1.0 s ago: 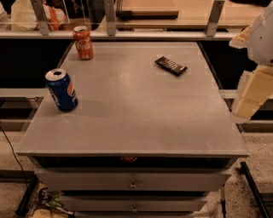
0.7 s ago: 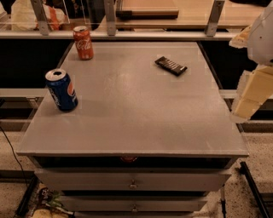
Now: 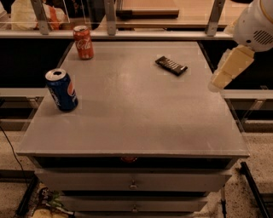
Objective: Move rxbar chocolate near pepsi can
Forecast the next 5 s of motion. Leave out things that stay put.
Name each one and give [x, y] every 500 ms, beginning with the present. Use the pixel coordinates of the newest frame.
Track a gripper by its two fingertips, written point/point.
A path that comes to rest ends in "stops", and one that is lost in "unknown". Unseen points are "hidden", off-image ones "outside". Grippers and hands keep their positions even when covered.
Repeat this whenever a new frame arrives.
black rxbar chocolate bar: [171, 66] [171, 66] [171, 66] [171, 66] [171, 66] [171, 66] [171, 66] [172, 66] [174, 65] [171, 59] [163, 54]
robot gripper with yellow fingers: [212, 88]/[225, 31] [195, 76]/[215, 34] [186, 75]/[206, 37] [168, 72]/[189, 43] [159, 72]/[178, 47] [155, 73]/[173, 51] [156, 75]/[171, 55] [161, 72]/[170, 58] [168, 67]/[171, 61] [165, 62]/[168, 56] [159, 57]/[162, 50]

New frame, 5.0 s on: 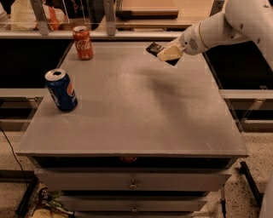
black rxbar chocolate bar: [163, 54] [152, 57] [151, 60] [134, 76] [117, 90] [102, 100] [93, 101] [93, 100] [94, 102] [92, 108] [92, 109]
robot gripper with yellow fingers: [159, 57]/[162, 50] [149, 62]/[153, 52] [147, 64]/[151, 54] [132, 81]/[135, 70] [115, 96]/[116, 83] [100, 106]/[101, 92] [91, 108]/[92, 92] [91, 106]/[91, 91] [91, 109]/[91, 92] [94, 114]/[93, 87] [103, 117]/[100, 77]

